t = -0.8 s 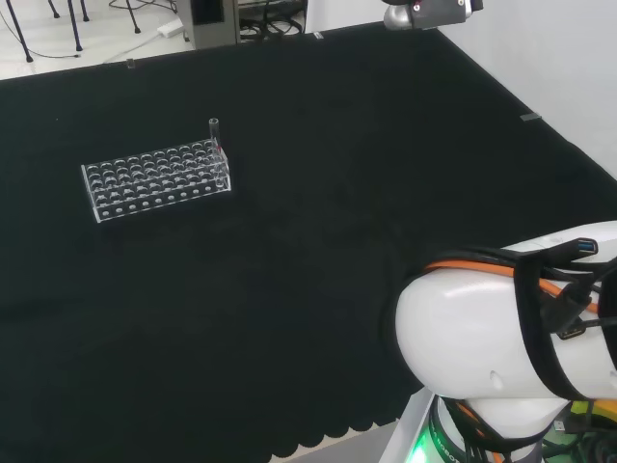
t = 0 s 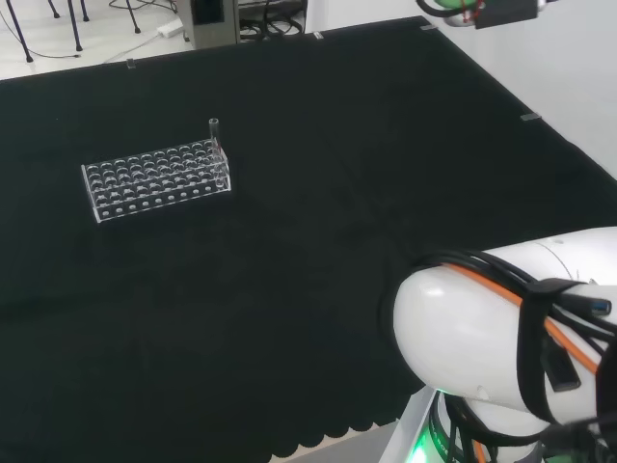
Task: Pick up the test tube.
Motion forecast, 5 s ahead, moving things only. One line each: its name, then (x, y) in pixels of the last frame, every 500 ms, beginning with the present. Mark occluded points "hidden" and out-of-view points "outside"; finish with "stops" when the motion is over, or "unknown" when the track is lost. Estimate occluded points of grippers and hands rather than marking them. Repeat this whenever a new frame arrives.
robot's hand: outside outside outside outside outside (255, 22) (225, 78) (203, 103) (213, 112) (235, 119) (228, 120)

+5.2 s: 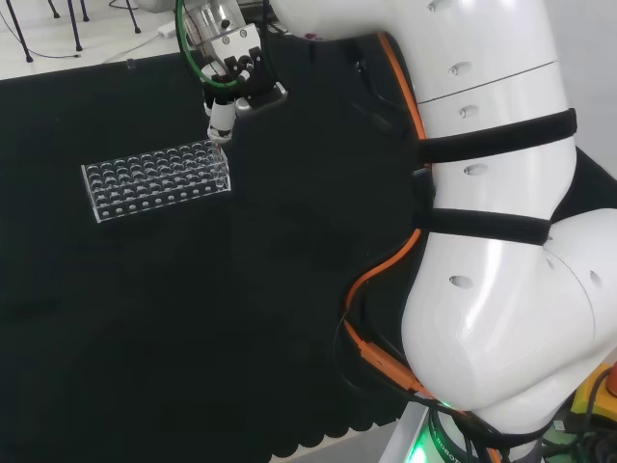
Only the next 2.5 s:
clear glass test tube: (217, 152) (217, 152) (216, 152) (214, 147) (212, 136) (213, 130)
robot's hand: (226, 122) (224, 132) (218, 133) (219, 123) (216, 112) (219, 93)

